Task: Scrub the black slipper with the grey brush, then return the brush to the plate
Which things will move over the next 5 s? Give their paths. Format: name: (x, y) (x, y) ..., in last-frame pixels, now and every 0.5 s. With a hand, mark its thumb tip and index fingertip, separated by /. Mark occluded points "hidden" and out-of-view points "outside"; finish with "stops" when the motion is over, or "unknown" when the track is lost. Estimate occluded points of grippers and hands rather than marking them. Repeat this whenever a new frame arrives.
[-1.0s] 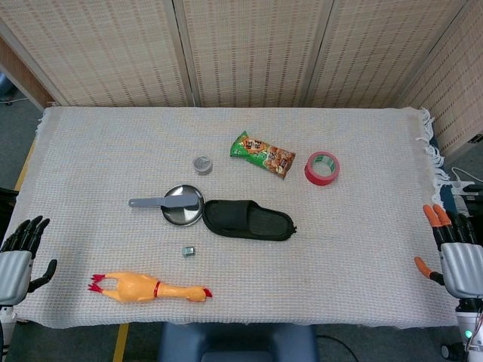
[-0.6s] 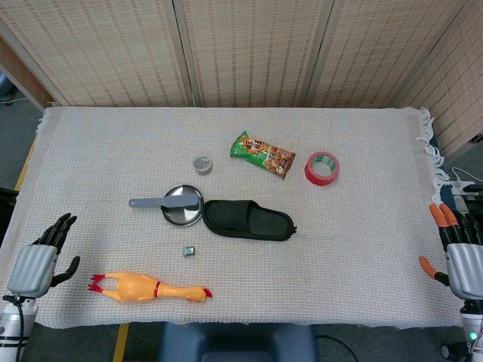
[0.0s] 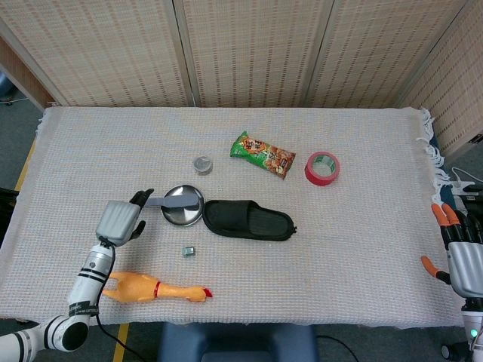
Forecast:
grey brush: (165, 201) (165, 201) (165, 201) (164, 200) (165, 198) (162, 199) (156, 194) (170, 196) (187, 202) (203, 209) (206, 210)
left robot hand: (143, 222)/(152, 190) (173, 215)/(180, 190) (176, 208)/(183, 191) (177, 208)/(184, 191) (177, 207)/(184, 191) (175, 207)/(182, 191) (171, 204)/(176, 184) (183, 208)/(190, 187) (200, 214)/(206, 195) (216, 220)/(222, 204) (219, 219)/(226, 205)
right robot hand: (423, 257)/(434, 205) (419, 259)/(427, 207) (421, 261)/(429, 208) (422, 262)/(430, 209) (422, 262)/(429, 210) (385, 255)/(379, 210) (312, 247)/(291, 221) (300, 250)/(277, 226) (295, 250)/(272, 227) (298, 248)/(275, 226) (301, 248)/(278, 225)

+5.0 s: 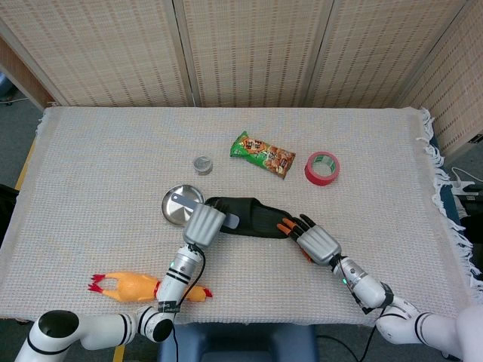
grey brush: (206, 210) (208, 211) (214, 213) (209, 209) (216, 212) (197, 206) (180, 193) (158, 197) (155, 202) (160, 197) (168, 196)
left robot hand: (219, 219)/(226, 205) (220, 222)/(228, 207) (225, 224)/(233, 210) (220, 219)/(228, 204) (227, 222)/(235, 209) (214, 218)/(224, 196) (192, 209)/(197, 187) (180, 206)/(178, 192) (180, 210)/(181, 193) (184, 214)/(196, 191) (175, 216)/(187, 190)
right robot hand: (301, 248)/(278, 225) (301, 248)/(278, 225) (303, 248)/(281, 225) (305, 248)/(282, 225) (307, 248)/(284, 225) (309, 248)/(286, 225) (317, 232)/(294, 207) (336, 222)/(313, 191) (343, 221)/(320, 188) (351, 223)/(331, 189) (371, 233)/(358, 193)

